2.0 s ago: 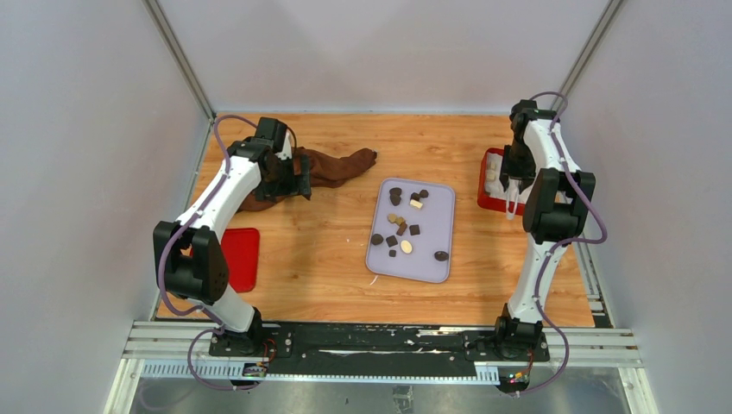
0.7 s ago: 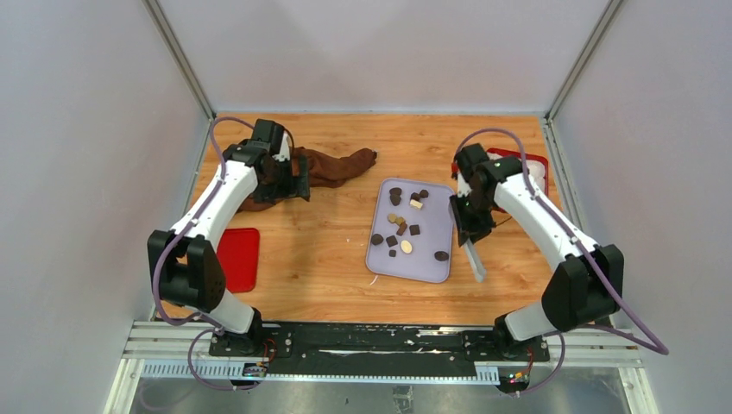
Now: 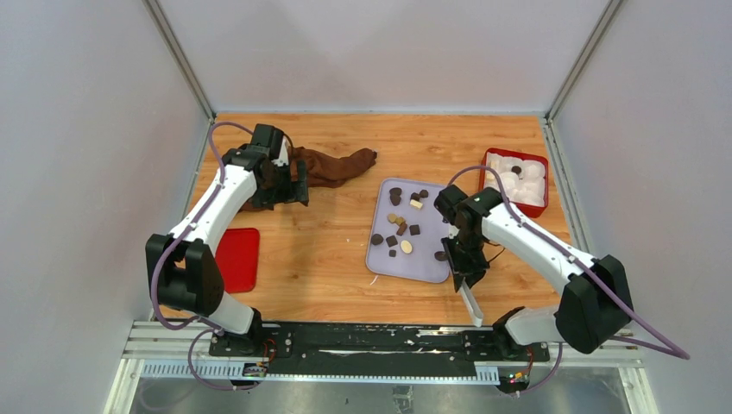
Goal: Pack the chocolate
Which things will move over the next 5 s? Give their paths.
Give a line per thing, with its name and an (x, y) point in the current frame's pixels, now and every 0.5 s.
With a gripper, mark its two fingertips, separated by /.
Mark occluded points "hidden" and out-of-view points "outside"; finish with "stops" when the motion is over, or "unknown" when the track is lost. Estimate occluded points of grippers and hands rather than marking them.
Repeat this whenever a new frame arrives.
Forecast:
metal tongs: (465, 293) (450, 281) (453, 275) (460, 278) (459, 276) (455, 261) (490, 228) (513, 213) stops
robot's right gripper: (458, 289)/(466, 288) (444, 278)/(451, 277) (441, 268)/(454, 264) (450, 275)/(464, 270) (450, 273)/(462, 268) (452, 256)/(455, 255) (495, 217)/(502, 217) (511, 207)/(519, 208) stops

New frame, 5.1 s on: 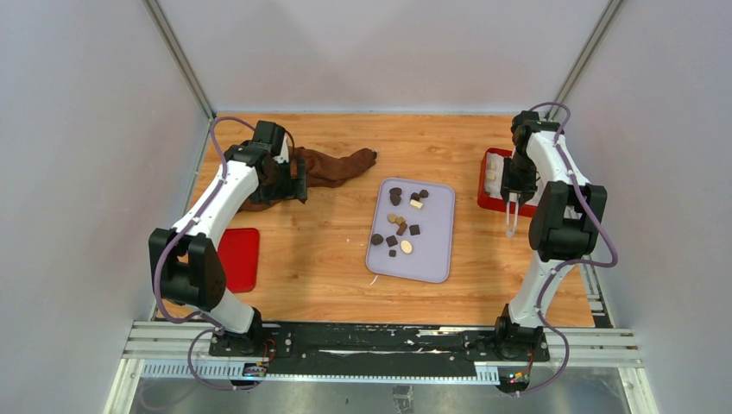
metal tongs: (511, 209) (512, 209) (510, 209) (474, 220) (451, 249) (443, 259) (437, 262) (437, 263) (442, 261) (456, 251) (496, 239)
robot's right gripper: (508, 204)/(519, 206) (507, 205)/(519, 206) (506, 204)/(517, 206) (464, 212)/(473, 212) (441, 254)/(451, 251) (435, 259)/(445, 255) (427, 261)/(438, 256) (429, 264)/(441, 258) (433, 261)/(443, 256) (442, 250)/(452, 246) (494, 225)/(505, 227)

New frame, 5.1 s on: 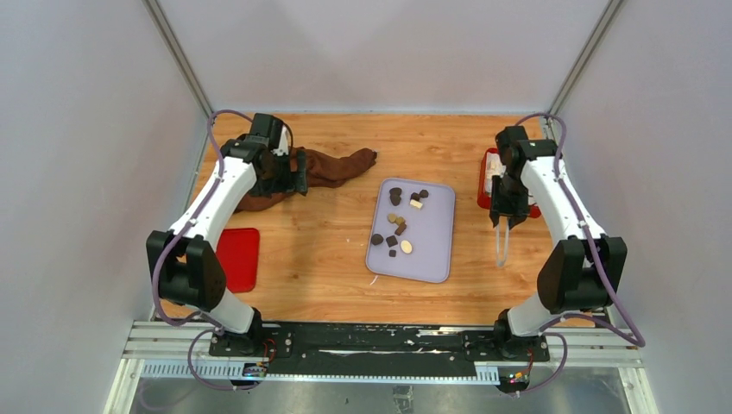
metal tongs: (503, 237) (512, 235) (512, 230) (513, 231) (514, 235) (515, 236) (500, 234) (471, 229) (454, 229) (448, 234) (441, 234)
robot's right gripper: (497, 225)/(509, 227) (509, 226)/(520, 228) (510, 222)/(521, 224) (509, 223)/(520, 225) (510, 226)/(522, 228) (510, 227)/(522, 229) (509, 228)/(522, 230) (501, 217)/(506, 218) (440, 235)/(448, 233) (440, 243)/(450, 240) (432, 234)/(443, 230)

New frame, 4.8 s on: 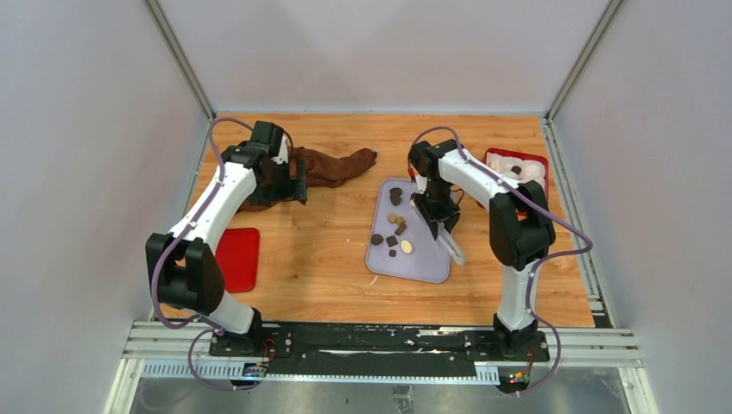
metal tongs: (445, 237) (442, 233) (454, 237) (505, 220) (528, 202) stops
robot's right gripper: (436, 238)/(447, 234) (432, 233)/(440, 230) (445, 236)/(453, 233) (512, 220)/(521, 222) (525, 191)/(534, 193) stops

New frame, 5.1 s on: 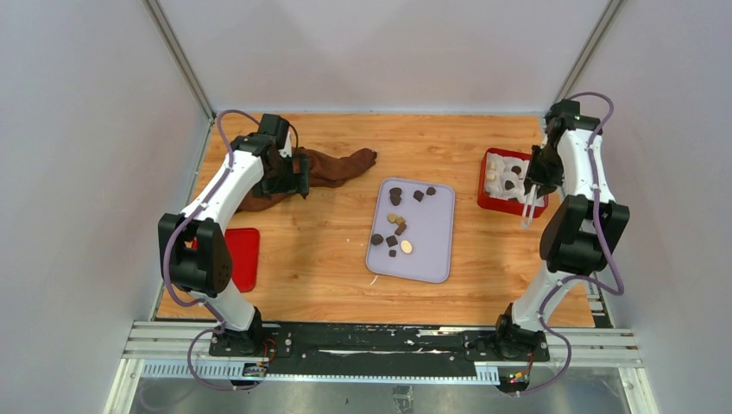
metal tongs: (531, 200) (491, 215) (451, 227) (440, 227) (440, 219) (469, 217) (519, 216) (524, 216) (523, 215) (526, 214) (528, 211)
robot's right gripper: (526, 194)/(534, 196) (452, 217)/(459, 216) (433, 231)/(442, 229) (433, 228)/(443, 225) (431, 222)/(439, 219) (460, 210)/(469, 209) (521, 209)/(531, 212) (522, 211)/(531, 214) (523, 211)/(532, 214) stops

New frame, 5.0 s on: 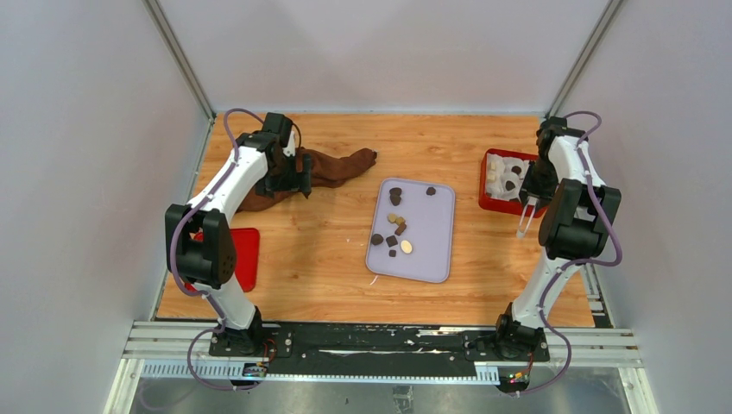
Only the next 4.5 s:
metal tongs: (528, 212) (528, 209) (484, 213) (446, 237) (441, 235) (440, 227) (438, 223) (443, 222) (500, 234) (525, 237)
robot's right gripper: (526, 208)/(536, 211) (526, 204)/(536, 207) (479, 202)/(487, 203) (439, 234)/(447, 233) (436, 234)/(448, 232) (432, 223)/(444, 221) (432, 221)/(444, 219) (435, 218)/(446, 217) (493, 221)/(504, 222) (527, 228)/(538, 231)

